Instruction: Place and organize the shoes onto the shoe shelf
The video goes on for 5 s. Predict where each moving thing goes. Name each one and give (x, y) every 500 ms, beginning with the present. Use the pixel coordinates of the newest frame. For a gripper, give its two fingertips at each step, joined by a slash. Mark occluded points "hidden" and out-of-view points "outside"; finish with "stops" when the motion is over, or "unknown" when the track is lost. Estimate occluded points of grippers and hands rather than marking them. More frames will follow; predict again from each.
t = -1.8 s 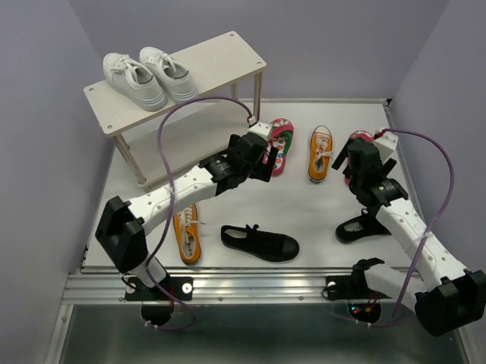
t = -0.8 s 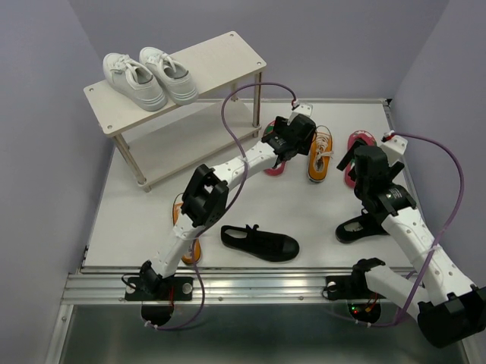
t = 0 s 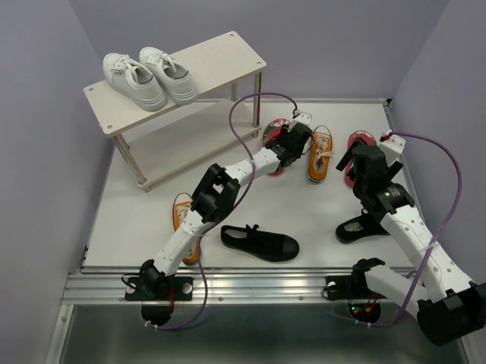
pink patterned sandal: (276, 147) (279, 146) (288, 135) (276, 95) (237, 57) (221, 49) (217, 48) (210, 48) (206, 49) (208, 55) (213, 61)
robot's left gripper: (284, 144)/(294, 148) (286, 144)/(286, 144) (305, 124)/(305, 124) (292, 89)/(292, 89) (250, 47)/(250, 47) (233, 45)/(233, 45) (232, 43)/(232, 43) (223, 41)/(223, 41) (220, 45)/(220, 45) (209, 47)/(228, 49) (215, 42)/(243, 44)

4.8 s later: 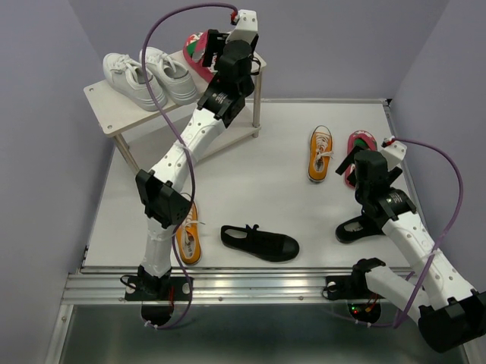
white sneaker: (134, 81) (134, 81) (134, 81) (134, 81) (134, 81) (135, 81) (136, 80) (135, 81) (134, 82) (126, 87) (111, 96)
robot's left gripper: (208, 45)/(233, 47) (202, 30)/(236, 29) (100, 72)/(132, 56) (119, 88)/(149, 76) (123, 84)/(152, 71) (129, 88)/(159, 79) (129, 95)/(159, 85) (120, 101)/(148, 90) (117, 101)/(146, 90) (121, 104)/(143, 95) (106, 116)/(128, 105)
robot's right gripper: (347, 162)/(372, 177) (345, 163)/(370, 177) (339, 164)/(364, 178) stops

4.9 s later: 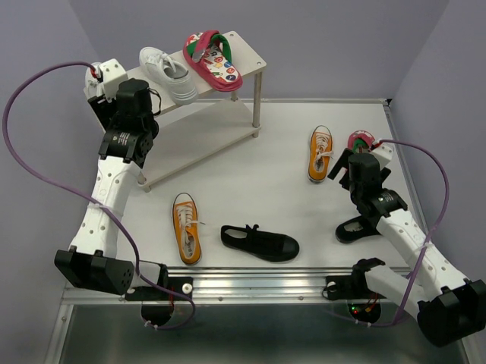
white sneaker: (169, 75) (169, 75) (169, 75) (169, 75) (169, 75) (165, 76) (145, 83) stops
robot's left gripper: (107, 115)/(129, 104) (107, 116)/(135, 102) (93, 82)/(126, 64) (162, 68)/(195, 60) (171, 87)/(200, 80) (170, 90)/(190, 84) (146, 92)/(167, 85) (145, 92)/(174, 84) (135, 70)/(169, 59) (162, 48)/(196, 40) (179, 55)/(208, 53)

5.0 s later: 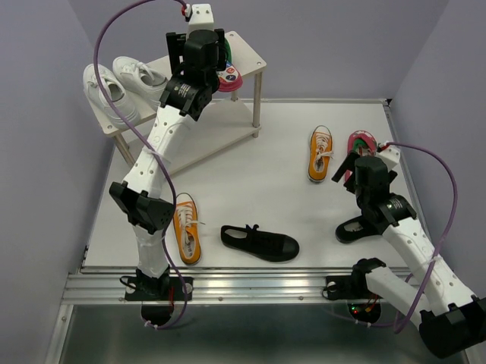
pink patterned sandal: (213, 61) (213, 61) (204, 63) (200, 64) (193, 63) stops
robot's left gripper: (179, 55)/(208, 53) (186, 59)/(207, 58) (190, 63)/(190, 63) (183, 63)/(183, 63) (175, 62)/(177, 61) (180, 59)/(200, 54) (174, 48)/(201, 40) (246, 97)/(274, 97) (253, 122)/(280, 126) (249, 125)/(276, 128) (244, 123)/(273, 129)
robot's right gripper: (340, 169)/(366, 182) (342, 169)/(368, 182) (341, 170)/(367, 183) (342, 170)/(367, 183) (340, 171)/(366, 184) (339, 170)/(365, 182) (341, 153)/(366, 165) (356, 151)/(379, 163) (373, 155)/(390, 165) (370, 163)/(381, 169) (381, 156)/(381, 156)

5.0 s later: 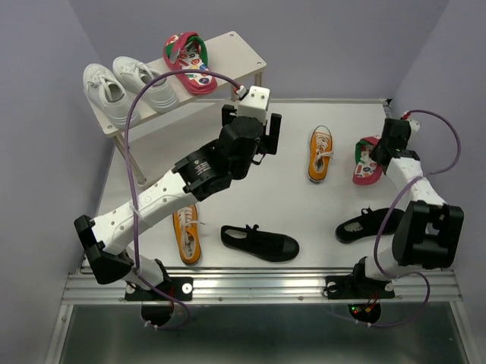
pink patterned sandal: (368, 160) (339, 150) (296, 174) (288, 186) (288, 187) (280, 179) (274, 143) (279, 74) (252, 44) (240, 41) (231, 40)
robot's left gripper: (244, 123)/(273, 129) (217, 103)/(247, 105) (228, 126)/(257, 127) (250, 167)/(276, 170) (263, 177)/(284, 181) (268, 173)/(268, 173) (269, 132)/(269, 132) (259, 62)/(259, 62) (233, 45)/(233, 45) (227, 44)/(227, 44) (221, 48)/(221, 48)
robot's right gripper: (381, 156)/(381, 156) (334, 145)/(334, 145) (297, 170)/(297, 170) (296, 160)/(321, 165) (329, 154)/(356, 164) (327, 159)/(354, 168) (332, 156)/(360, 165) (347, 149)/(375, 162) (347, 151)/(375, 164) stops

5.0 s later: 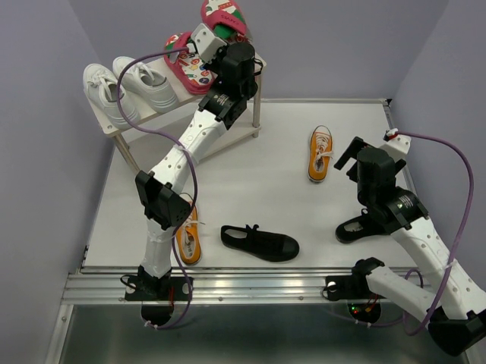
pink patterned sandal: (231, 40) (227, 43) (229, 53) (229, 55) (229, 55) (229, 55) (228, 53) stops
robot's left gripper: (221, 48)/(221, 48) (214, 50)/(220, 43) (212, 38)/(225, 23) (217, 28)/(237, 21) (248, 79)/(265, 82) (252, 87)/(268, 91) (252, 84)/(268, 89) (250, 91)/(266, 96) (246, 169)/(264, 176) (201, 222)/(223, 218) (191, 242)/(205, 236)
robot's right gripper: (345, 153)/(372, 166) (344, 155)/(371, 168) (343, 155)/(370, 168) (339, 155)/(367, 168) (337, 156)/(365, 168) (336, 156)/(364, 168) (335, 157)/(362, 168) (334, 157)/(361, 168) stops

